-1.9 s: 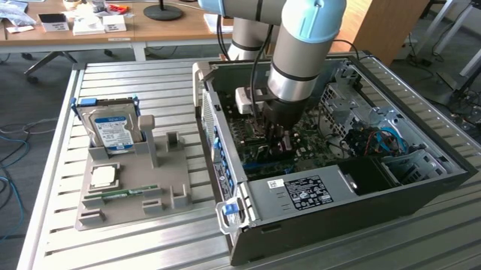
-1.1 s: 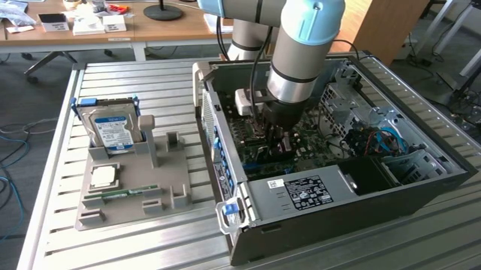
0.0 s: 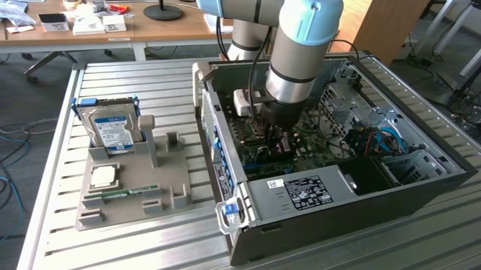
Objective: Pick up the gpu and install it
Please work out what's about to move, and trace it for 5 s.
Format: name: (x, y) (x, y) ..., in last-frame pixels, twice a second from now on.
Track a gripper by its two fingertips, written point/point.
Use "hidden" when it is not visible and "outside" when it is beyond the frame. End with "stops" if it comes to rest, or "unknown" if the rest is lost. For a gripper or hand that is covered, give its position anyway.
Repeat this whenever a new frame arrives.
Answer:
gripper: (267, 152)/(269, 158) (266, 152)/(269, 158) (266, 148)/(270, 161) (266, 148)/(270, 161) (266, 146)/(271, 159) (267, 143)/(272, 157) (267, 141)/(272, 155) (268, 139)/(273, 153) (268, 137)/(273, 150) (269, 134)/(274, 148) (270, 131)/(275, 145)

